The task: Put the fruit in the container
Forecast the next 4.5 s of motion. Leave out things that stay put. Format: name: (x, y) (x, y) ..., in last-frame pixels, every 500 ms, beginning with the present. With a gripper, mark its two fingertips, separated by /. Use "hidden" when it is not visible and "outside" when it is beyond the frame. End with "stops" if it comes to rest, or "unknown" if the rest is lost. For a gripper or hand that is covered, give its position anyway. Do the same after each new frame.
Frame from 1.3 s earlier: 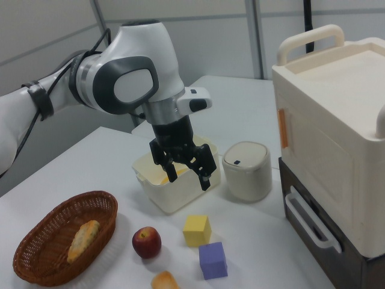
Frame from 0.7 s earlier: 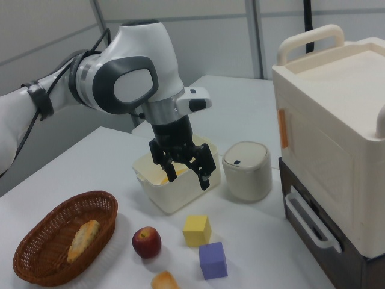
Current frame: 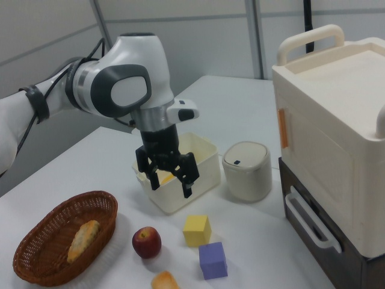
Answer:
red apple: (147, 243) (147, 243) (147, 243) (147, 243) (149, 243) (155, 209) (160, 173) (165, 142) (158, 158) (152, 174)
gripper: (189, 195)/(159, 188) (172, 210)/(144, 204) (158, 229)/(133, 223) (154, 242)/(130, 237) (156, 241)/(137, 238) (160, 234)/(141, 231) (159, 189)/(141, 185) (168, 145)/(154, 135) (167, 153)/(150, 141) (175, 178)/(151, 174)

